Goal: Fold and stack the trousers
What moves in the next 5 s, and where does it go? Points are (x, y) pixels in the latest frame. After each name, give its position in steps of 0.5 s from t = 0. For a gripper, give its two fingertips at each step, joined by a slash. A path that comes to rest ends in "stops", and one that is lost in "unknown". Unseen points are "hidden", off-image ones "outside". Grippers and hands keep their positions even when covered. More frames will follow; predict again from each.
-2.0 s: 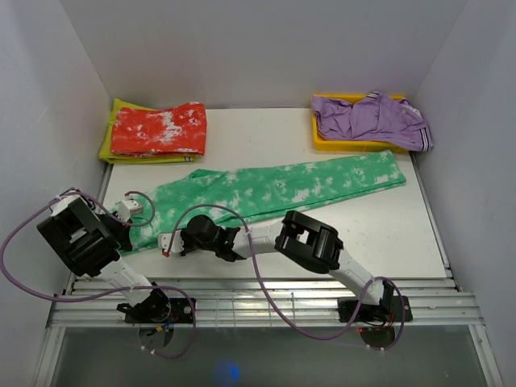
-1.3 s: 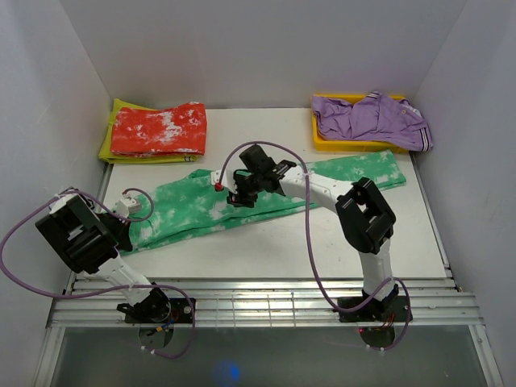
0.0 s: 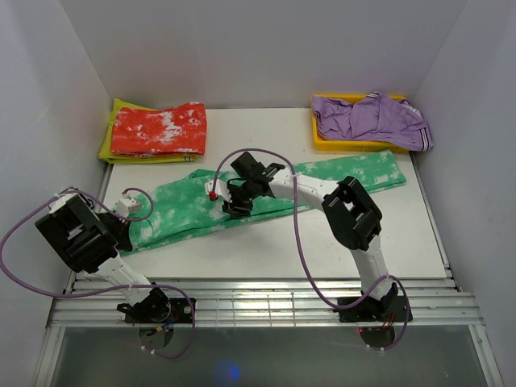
robot's left gripper: (130, 248)/(130, 248) (130, 248)/(130, 248) (130, 248)/(130, 248) (129, 249)/(129, 249) (129, 249)/(129, 249) (128, 249)/(128, 249) (125, 248)/(125, 248) (107, 229)/(117, 242) (110, 211)/(124, 221) (126, 229)/(140, 233) (126, 230)/(135, 232)
robot's right gripper: (231, 218)/(230, 208) (238, 218)/(238, 217) (239, 213)/(239, 213) (244, 210)/(244, 210) (249, 217)/(249, 217) (251, 211)/(251, 211) (251, 221)/(251, 221) (260, 220)/(259, 206) (344, 169)/(352, 165) (379, 165)/(387, 164) (380, 197)/(385, 196)

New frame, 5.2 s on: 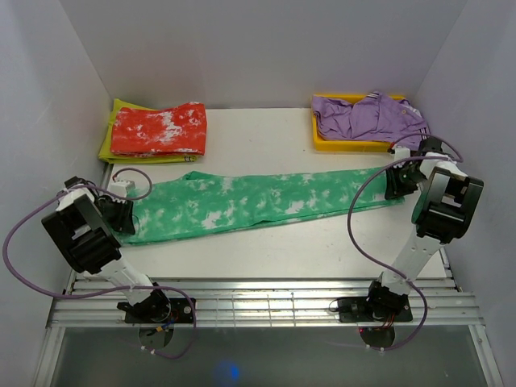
green tie-dye trousers: (245, 202) (245, 203) (245, 203) (244, 205) (244, 207) (247, 211) (248, 215) (248, 219) stops
robot's left gripper: (124, 230)/(134, 232) (122, 230)/(133, 233) (129, 208)/(141, 215) (162, 169)/(174, 174) (180, 188)/(184, 190) (181, 201)/(181, 201) (181, 216)/(181, 216) (180, 220)/(182, 224) (182, 224)/(183, 228) (183, 227)/(184, 231) (180, 221)/(184, 234)
robot's right gripper: (387, 199)/(392, 198) (397, 198)/(403, 197) (361, 172)/(368, 168) (338, 208)/(342, 203) (310, 166)/(314, 159) (253, 160)/(258, 158) (206, 197)/(207, 196) (192, 211)/(199, 209) (183, 216)/(196, 212) (187, 212)/(203, 208) (174, 215)/(186, 213)

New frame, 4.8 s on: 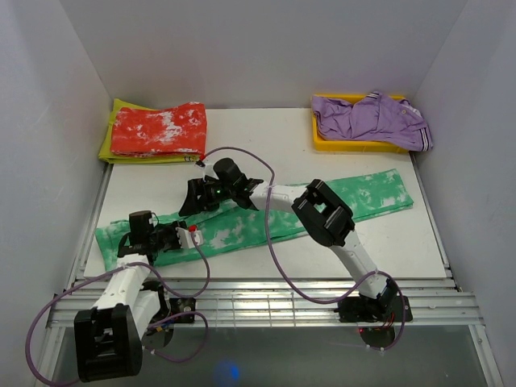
green tie-dye trousers: (248, 220) (243, 222) (240, 221) (236, 219) (236, 219) (236, 219) (236, 219) (236, 219) (236, 219) (235, 219) (234, 214)
robot's left gripper: (182, 226)/(184, 233) (182, 216)/(184, 229) (188, 248)/(188, 248) (188, 246)/(188, 246) (186, 235)/(187, 239) (167, 161)/(175, 166) (176, 186)/(185, 187) (177, 195)/(185, 196) (176, 199)/(182, 200) (176, 201)/(183, 202) (178, 190)/(178, 190)
robot's right gripper: (179, 214)/(193, 211) (172, 209)/(182, 208) (171, 209)/(181, 209) (165, 188)/(175, 190) (193, 170)/(200, 168) (251, 172)/(253, 169) (275, 207)/(276, 206) stops

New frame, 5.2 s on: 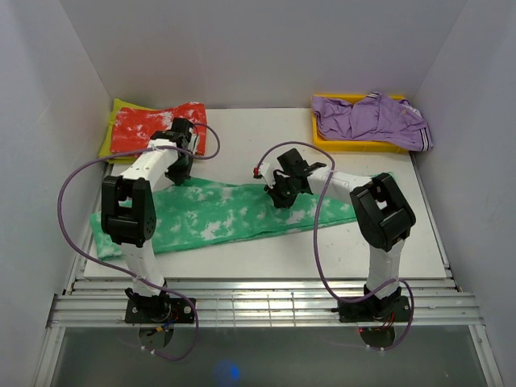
green tie-dye trousers: (234, 212) (236, 207) (238, 205) (239, 203) (239, 202) (240, 202) (240, 202) (241, 203) (243, 204) (252, 203) (256, 202)
robot's left gripper: (178, 184)/(178, 184) (181, 176)/(181, 176) (186, 176)/(186, 176) (186, 170)/(186, 170) (188, 170)/(188, 170) (189, 167)/(189, 167) (188, 161)/(188, 161) (168, 145)/(183, 146) (147, 193)/(160, 191) (139, 210)/(152, 207) (138, 206)/(153, 203)
robot's right gripper: (277, 207)/(277, 207) (275, 212)/(277, 206) (203, 220)/(203, 218) (191, 232)/(192, 232) (182, 211)/(183, 210) (188, 222)/(188, 221) (190, 225)/(190, 225) (187, 234)/(193, 225) (283, 185)/(292, 177) (340, 210)/(352, 206) (377, 175)/(400, 170)

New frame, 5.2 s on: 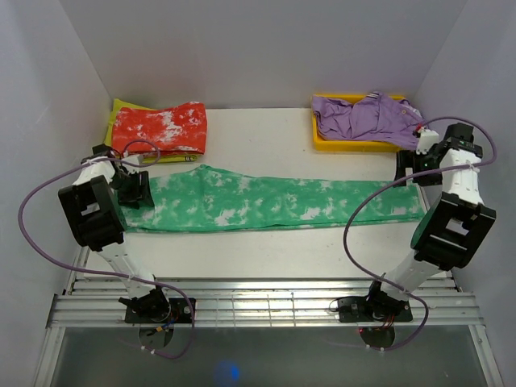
green tie-dye trousers: (256, 202) (256, 202) (255, 203) (255, 202) (271, 202) (250, 202) (245, 203) (241, 203) (239, 203) stops
robot's left gripper: (139, 207)/(153, 205) (136, 211)/(150, 209) (133, 212)/(147, 210) (134, 211)/(149, 209) (135, 199)/(153, 198) (141, 213)/(160, 210) (145, 223)/(165, 219) (146, 224)/(166, 220) (146, 224)/(166, 220) (145, 225)/(166, 221) (146, 195)/(167, 194)
robot's right gripper: (393, 185)/(418, 184) (407, 207)/(430, 210) (404, 211)/(416, 213) (410, 201)/(411, 201) (422, 177)/(423, 177) (313, 183)/(313, 183) (278, 199)/(279, 198) (262, 202)/(263, 202) (254, 210)/(255, 210) (242, 208)/(246, 207) (246, 190)/(258, 185)

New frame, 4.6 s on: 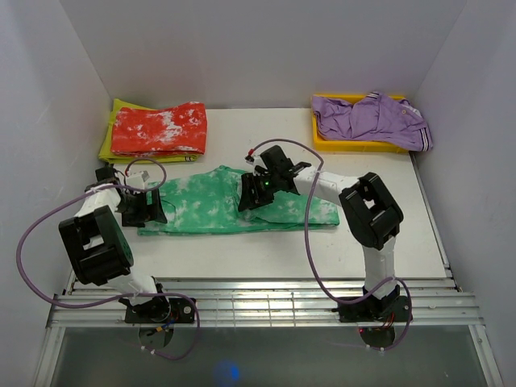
robot's left gripper: (145, 225)/(166, 221) (148, 191)/(168, 190) (213, 186)/(219, 186) (255, 196)/(257, 196) (248, 206)/(248, 206) (247, 207)/(247, 207) (245, 207)/(245, 207) (244, 208)/(244, 208) (242, 210)/(244, 209) (230, 184)/(239, 184) (134, 187)/(147, 180)
robot's right gripper: (239, 209)/(248, 208) (259, 182)/(271, 176) (340, 191)/(354, 192) (327, 203)/(337, 208) (337, 195)/(346, 198) (313, 178)/(313, 178) (314, 186)/(315, 186) (320, 222)/(320, 223) (330, 209)/(334, 211) (336, 206)/(345, 209) (329, 208)/(332, 210)

